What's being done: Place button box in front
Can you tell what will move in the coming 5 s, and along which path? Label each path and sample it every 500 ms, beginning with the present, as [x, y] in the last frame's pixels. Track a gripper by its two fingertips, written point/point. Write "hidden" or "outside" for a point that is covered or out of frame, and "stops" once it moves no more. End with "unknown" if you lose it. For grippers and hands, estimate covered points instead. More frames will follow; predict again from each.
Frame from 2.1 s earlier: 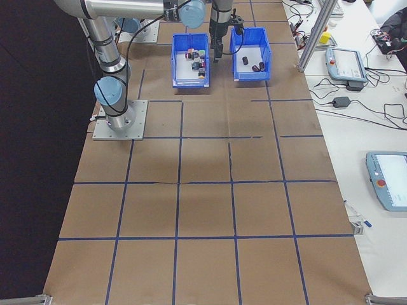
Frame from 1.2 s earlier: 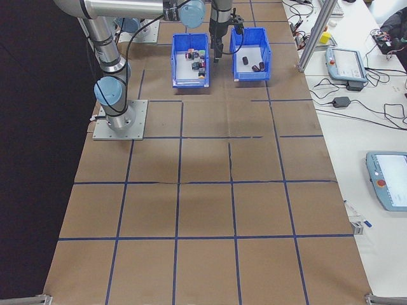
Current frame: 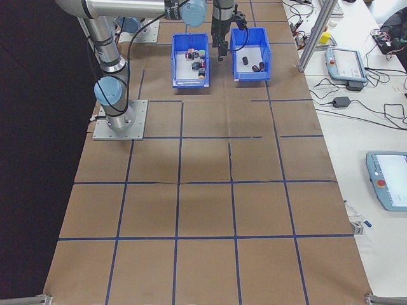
blue bin with coloured buttons: [191, 60] [191, 60] [191, 60] [191, 60] [191, 60] [191, 60] [191, 60] [191, 60] [194, 59] [197, 55] [204, 45]
blue bin with dark cylinders: [251, 55] [251, 55] [251, 55] [251, 55] [251, 55] [251, 55] [251, 55] [251, 55] [253, 52] [259, 53] [271, 67]
left gripper: outside outside outside outside [167, 37]/[184, 38] [168, 41]/[185, 42] [169, 45]/[185, 46] [170, 50]/[185, 50] [175, 48]/[183, 48] [178, 46]/[181, 46] outside
right gripper: [221, 61]/[218, 52] [242, 52]/[231, 46] [261, 44]/[243, 40] [256, 37]/[238, 36] [251, 31]/[234, 32] [248, 35]/[231, 36] [244, 40]/[229, 41] [241, 46]/[227, 46] [240, 44]/[232, 44] [243, 44]/[240, 44] [254, 56]/[251, 56]

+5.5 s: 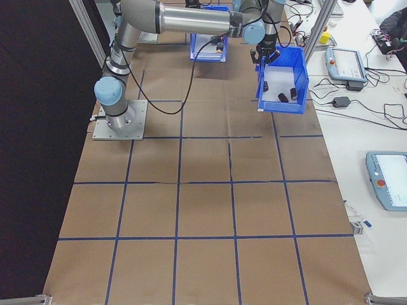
blue bin with coloured buttons: [209, 35] [224, 40] [239, 45] [250, 51] [252, 56] [250, 57] stops
blue bin with dark cylinders: [282, 80] [270, 91] [258, 101] [247, 109] [240, 108] [232, 107] [219, 100] [210, 92] [205, 83] [201, 75] [199, 71]
left gripper: outside outside outside [233, 36]/[235, 36] [234, 40]/[237, 40] [233, 40]/[237, 40] [226, 26]/[236, 26] [221, 18]/[236, 18] outside outside outside
right gripper: [265, 67]/[261, 67] [252, 78]/[249, 78] [240, 89]/[237, 89] [230, 97]/[227, 97] [223, 98]/[220, 98] [213, 95]/[210, 95] [201, 89]/[198, 89] [192, 82]/[190, 82] [188, 73]/[185, 73] [184, 66]/[182, 66] [183, 63]/[180, 63]

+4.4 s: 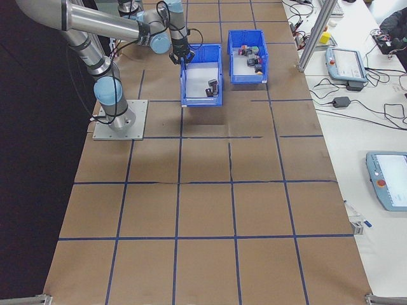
right gripper: [184, 67]/[182, 67] [183, 64]/[180, 64] [185, 63]/[179, 63] [187, 62]/[178, 63] [190, 62]/[178, 63] [197, 56]/[180, 58] [202, 60]/[188, 58] [206, 66]/[198, 61] [210, 72]/[207, 63] [209, 67]/[208, 58] [210, 62]/[210, 53]

